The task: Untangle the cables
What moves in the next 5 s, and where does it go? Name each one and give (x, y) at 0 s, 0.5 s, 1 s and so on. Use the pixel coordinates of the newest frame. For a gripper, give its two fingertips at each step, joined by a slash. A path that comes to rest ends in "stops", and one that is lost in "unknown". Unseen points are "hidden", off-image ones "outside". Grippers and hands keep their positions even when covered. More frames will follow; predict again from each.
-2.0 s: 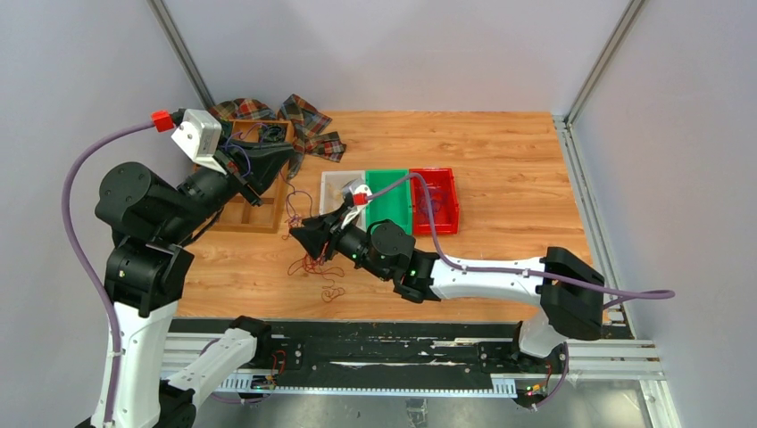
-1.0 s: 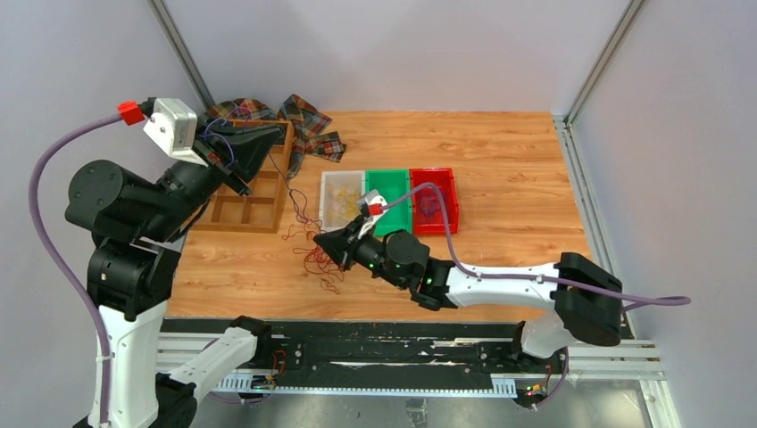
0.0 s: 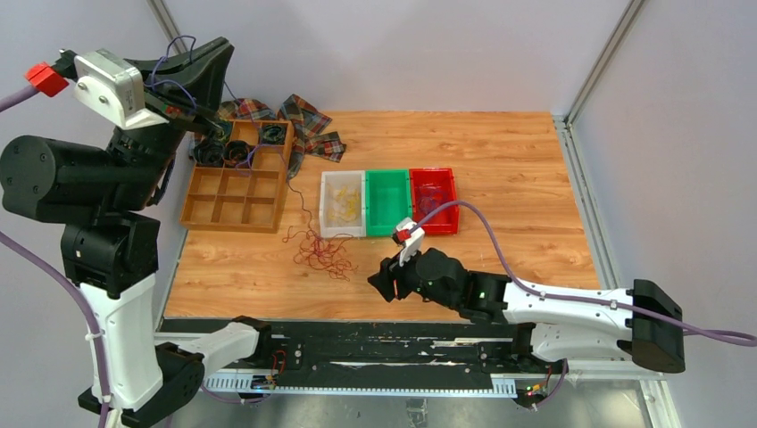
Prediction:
purple cable: (201, 100) (215, 119) (228, 138) (263, 176) (299, 216) (302, 228) (304, 233) (302, 241) (303, 243) (303, 233) (301, 222)
long red cable: (318, 248) (319, 246) (319, 243) (320, 240) (331, 244) (335, 249) (335, 253) (335, 259) (334, 268) (332, 275) (328, 274)
short red cable: (336, 265) (332, 259) (329, 252) (336, 265) (340, 254) (342, 261) (344, 270) (348, 279) (344, 286) (345, 299) (347, 313)
robot's left gripper: (230, 39)/(230, 39) (244, 52)/(244, 52) (244, 69)/(244, 70) (284, 142)/(284, 142) (315, 205)/(316, 208) (322, 223)/(324, 230) (317, 217)/(323, 233) (315, 222)/(320, 242) (318, 242)/(318, 244) (311, 222)/(311, 222) (304, 192)/(304, 192)
robot's right gripper: (368, 277)/(382, 265) (307, 243)/(325, 214) (293, 226)/(294, 224) (311, 201)/(311, 200) (321, 215)/(322, 214) (322, 219)/(322, 218) (318, 222)/(319, 221) (315, 230)/(315, 229) (313, 245)/(313, 245) (317, 256)/(317, 255) (322, 256)/(327, 243)

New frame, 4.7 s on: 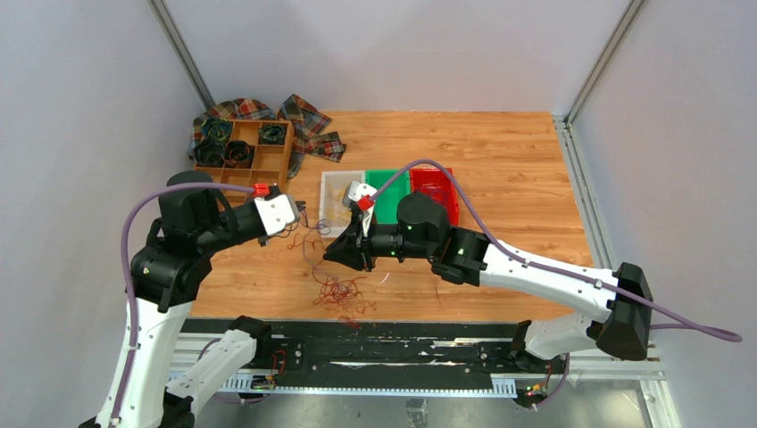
purple cable: (302, 227) (300, 216) (294, 194) (295, 182) (302, 186) (307, 215) (307, 224) (307, 229) (305, 215) (302, 197) (289, 180)
long red cable: (330, 277) (327, 272) (326, 270) (324, 265) (329, 252) (334, 240) (332, 249) (331, 257) (325, 249) (323, 239) (324, 236)
short red cable: (350, 307) (344, 318) (343, 317) (341, 313) (350, 282) (352, 259) (345, 277) (337, 292) (336, 283) (343, 264) (344, 258)
robot's left gripper: (307, 204)/(307, 205) (303, 192)/(303, 192) (298, 158)/(298, 158) (297, 142)/(297, 143) (300, 168)/(303, 172) (311, 201)/(316, 213) (308, 203)/(314, 221) (310, 206)/(314, 219) (318, 206)/(318, 206) (312, 174)/(312, 175) (307, 159)/(307, 159)
robot's right gripper: (323, 256)/(324, 252) (326, 250)/(333, 236) (319, 253)/(332, 232) (314, 246)/(322, 235) (328, 211)/(328, 210) (332, 214)/(332, 213) (324, 226)/(324, 225) (318, 239)/(318, 238) (315, 236)/(316, 234) (321, 229)/(333, 211) (316, 214)/(325, 203)

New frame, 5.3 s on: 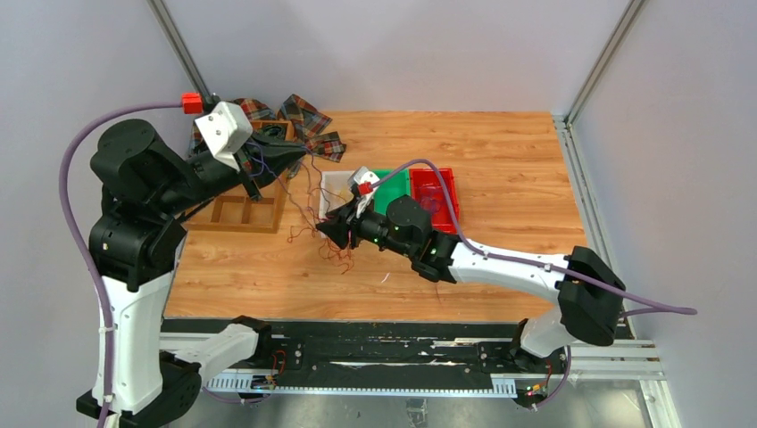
purple cable: (280, 170) (277, 147) (316, 166) (376, 164) (427, 177) (434, 198) (432, 204) stops
long red cable: (323, 234) (340, 260) stops
short red cable: (341, 258) (347, 307) stops
robot's left gripper: (305, 147)/(305, 148) (289, 115)/(289, 116) (312, 134)/(312, 134) (383, 144)/(383, 145) (443, 148)/(443, 148) (435, 173)/(435, 173) (430, 172)/(432, 183) (416, 170)/(417, 201) (408, 157)/(404, 190) (407, 133)/(404, 167) (419, 111)/(411, 144)
robot's right gripper: (316, 225)/(324, 216) (328, 249)/(337, 241) (346, 216)/(366, 195) (446, 203)/(472, 201) (483, 201)/(510, 208) (490, 205)/(515, 212) (488, 206)/(512, 213) (477, 193)/(502, 199) (446, 185)/(467, 192) (453, 202)/(464, 213) (454, 193)/(461, 205)

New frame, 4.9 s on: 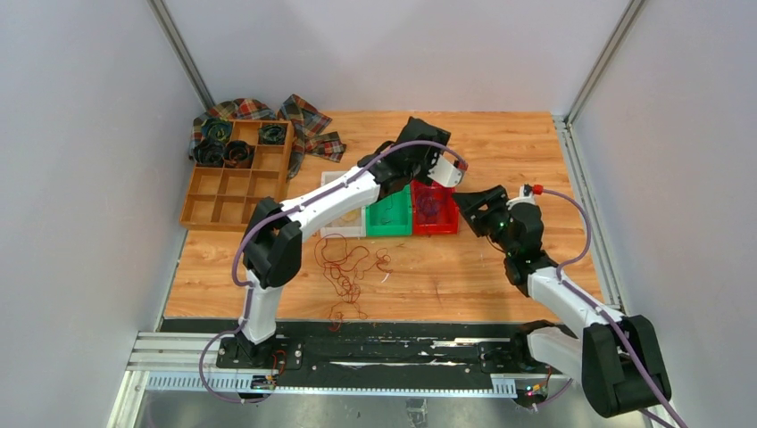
robot's left gripper: (419, 119)/(409, 151) (372, 88)/(386, 126) (280, 138)/(307, 165) (272, 146)/(300, 177) (269, 146)/(297, 178) (269, 146)/(297, 178) (269, 144)/(297, 177) (271, 146)/(298, 180) (282, 171)/(304, 205) (299, 217)/(312, 247) (298, 207)/(314, 239)
robot's right gripper: (453, 194)/(460, 207) (414, 192)/(431, 195) (379, 200)/(392, 199) (376, 197)/(389, 196) (391, 194)/(391, 194) (421, 179)/(422, 179) (434, 200)/(434, 200) (420, 183)/(434, 182) (407, 220)/(422, 215) (385, 245)/(399, 238) (384, 252)/(384, 251)

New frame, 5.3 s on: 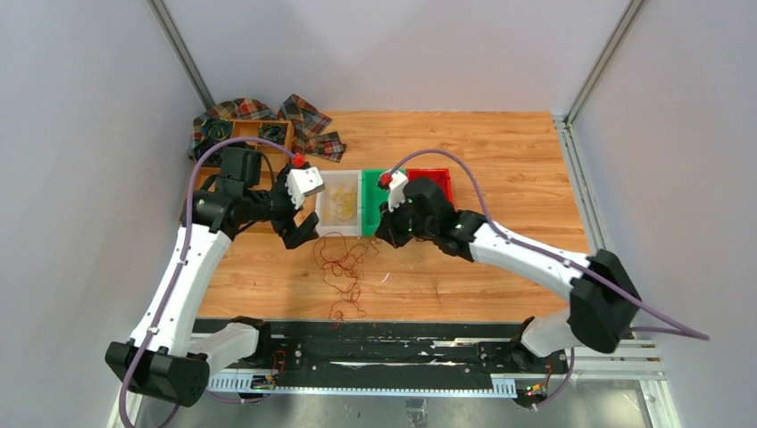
robot's left gripper: (304, 202)/(319, 234) (320, 204)/(329, 240) (319, 208)/(327, 246) (313, 205)/(323, 243) stops
robot's right gripper: (376, 235)/(376, 234) (352, 217)/(352, 217) (365, 236)/(375, 227) (371, 262)/(382, 253) (359, 263)/(368, 253) (374, 254)/(374, 254) (363, 223)/(366, 221) (375, 242)/(386, 234) (385, 243)/(387, 241) (386, 239)/(386, 239) (375, 242)/(389, 234)

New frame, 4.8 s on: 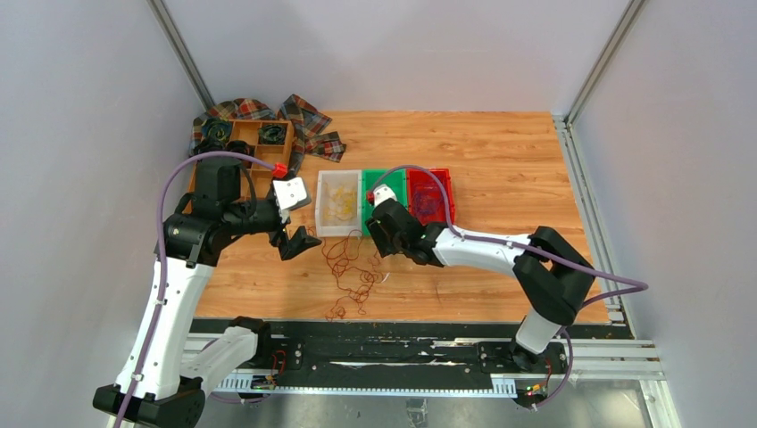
long red cable: (347, 259) (347, 259) (347, 259) (342, 250) (337, 242) (331, 242) (326, 237) (324, 234) (321, 230) (317, 214) (317, 200)
robot's left gripper: (310, 202)/(322, 240) (310, 202)/(322, 240) (310, 202)/(322, 240) (318, 205)/(328, 241) (332, 208)/(337, 238) (334, 225)/(334, 225) (320, 209)/(320, 209) (320, 208)/(320, 208) (322, 200)/(322, 200) (315, 178)/(316, 179) (305, 155)/(305, 155)
robot's right gripper: (379, 242)/(392, 234) (379, 239)/(385, 236) (380, 237)/(381, 237) (367, 213)/(368, 213) (343, 209)/(343, 208) (342, 210)/(342, 210) (365, 211)/(370, 206) (353, 212)/(371, 190) (312, 219)/(324, 193) (304, 215)/(309, 204) (327, 233)/(327, 232)

